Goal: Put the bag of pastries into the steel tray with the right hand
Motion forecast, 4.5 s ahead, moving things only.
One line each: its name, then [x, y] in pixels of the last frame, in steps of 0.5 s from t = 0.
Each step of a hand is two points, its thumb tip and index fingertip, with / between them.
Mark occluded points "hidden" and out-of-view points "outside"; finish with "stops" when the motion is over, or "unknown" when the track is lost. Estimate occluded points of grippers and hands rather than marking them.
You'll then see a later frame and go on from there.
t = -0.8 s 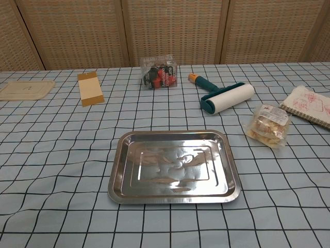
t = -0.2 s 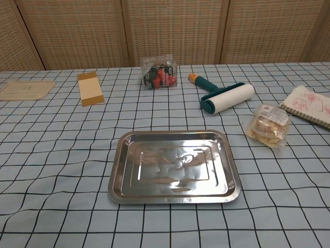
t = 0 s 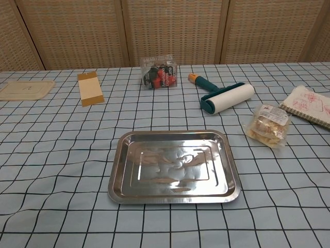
clear bag of pastries: [268, 126] [268, 126] [268, 126] [266, 126] [257, 125] [222, 117] [179, 134] [170, 160] [170, 166] [170, 166]
five-fingered robot hand: outside [309, 115]/[285, 61] [295, 132]/[270, 85] [282, 137]/[259, 107] [268, 133]/[250, 111] [234, 127]/[215, 101] [194, 145]/[176, 116] [189, 144]/[169, 90] [265, 131]/[243, 66] outside

